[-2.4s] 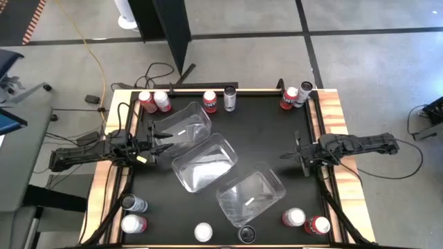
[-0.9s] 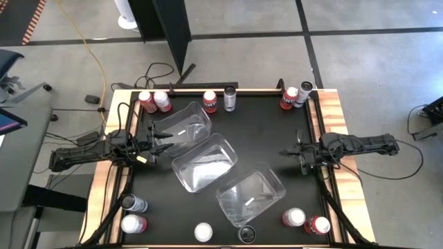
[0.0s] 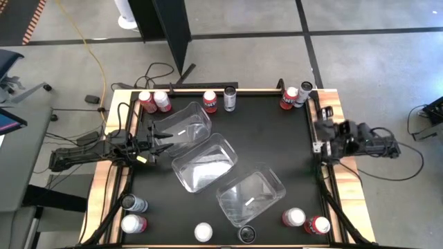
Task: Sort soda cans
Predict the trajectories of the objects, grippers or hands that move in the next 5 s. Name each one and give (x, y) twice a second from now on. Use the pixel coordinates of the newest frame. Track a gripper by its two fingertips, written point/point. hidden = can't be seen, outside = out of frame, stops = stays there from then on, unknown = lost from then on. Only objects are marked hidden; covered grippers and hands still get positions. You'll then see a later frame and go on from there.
right gripper: (314, 122)/(314, 126) (311, 98)/(308, 104) (295, 79)/(292, 95) (264, 77)/(264, 103) (242, 87)/(241, 106) (232, 88)/(233, 104) (229, 87)/(230, 103) stops

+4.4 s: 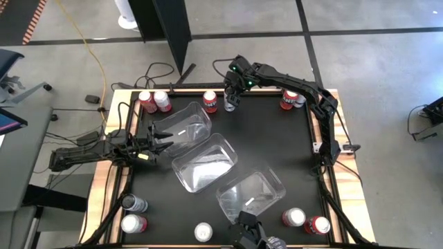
slim silver can: (230, 99) (230, 99) (230, 99) (230, 99) (230, 99) (227, 100) (220, 105) (213, 110) hidden (216, 143) (217, 146)
right gripper: (228, 89)/(231, 104) (228, 90)/(231, 105) (227, 91)/(231, 106) (227, 93)/(230, 105) (227, 93)/(230, 105) (224, 95)/(228, 106) (218, 100)/(220, 111) (211, 105)/(213, 116) (210, 117)/(212, 129) (213, 132)/(215, 143) (216, 139)/(217, 151)

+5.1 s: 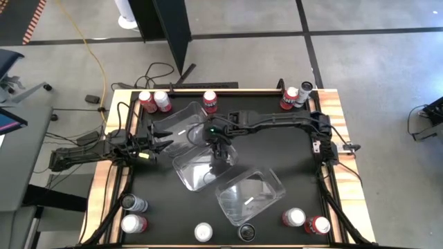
right gripper: (217, 140)/(218, 152) (217, 141)/(218, 153) (217, 141)/(218, 153) (217, 139)/(219, 154) (217, 137)/(219, 155) (215, 132)/(218, 151) (218, 131)/(223, 152) (232, 158)/(240, 178) (245, 206)/(259, 224) (244, 216)/(258, 233) (241, 220)/(255, 236)

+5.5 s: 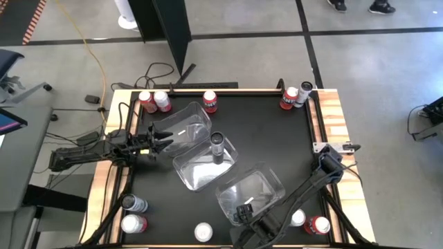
right gripper: (239, 224)/(253, 239) (239, 225)/(251, 238) (240, 226)/(250, 238) (240, 226)/(250, 237) (239, 220)/(248, 232) (235, 209)/(243, 221) (226, 192)/(233, 204) (224, 168)/(228, 181) (223, 148)/(226, 160) stops

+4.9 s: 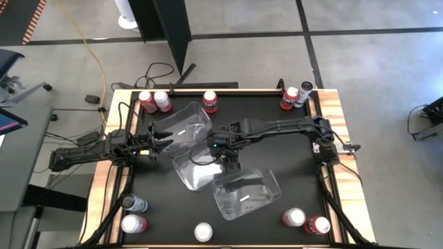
left gripper: (173, 133)/(174, 140) (173, 133)/(174, 140) (173, 133)/(174, 140) (173, 133)/(174, 140) (173, 133)/(174, 140) (173, 133)/(174, 140) (173, 133)/(174, 140) (174, 135)/(174, 143) (173, 141)/(173, 149) (173, 148)/(172, 156) (173, 147)/(172, 155)
right gripper: (224, 149)/(227, 161) (225, 151)/(228, 163) (226, 151)/(228, 163) (225, 151)/(229, 163) (224, 149)/(229, 164) (225, 147)/(230, 165) (227, 145)/(232, 163) (231, 142)/(236, 160) (238, 143)/(240, 164) (245, 146)/(243, 169) (241, 175)/(239, 198)

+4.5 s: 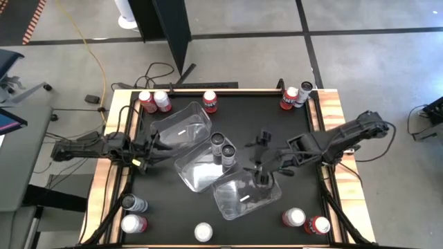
pink and white bottle: (293, 217) (293, 217) (293, 217) (293, 217) (293, 218) (292, 218) (292, 220) (292, 225) (280, 210) (261, 181) (257, 171)
left gripper: (173, 148)/(172, 156) (173, 147)/(172, 155) (173, 147)/(172, 155) (173, 146)/(172, 154) (173, 145)/(172, 153) (173, 145)/(172, 153) (173, 144)/(172, 153) (173, 144)/(172, 152) (172, 143)/(172, 151) (171, 136)/(170, 144) (170, 134)/(169, 142)
right gripper: (245, 146)/(243, 169) (241, 175)/(239, 198) (267, 193)/(267, 215) (298, 204)/(301, 225) (289, 209)/(293, 227) (282, 213)/(287, 228) (284, 216)/(288, 229) (290, 218)/(291, 232) (282, 205)/(285, 220) (259, 174)/(264, 187) (254, 164)/(259, 177)

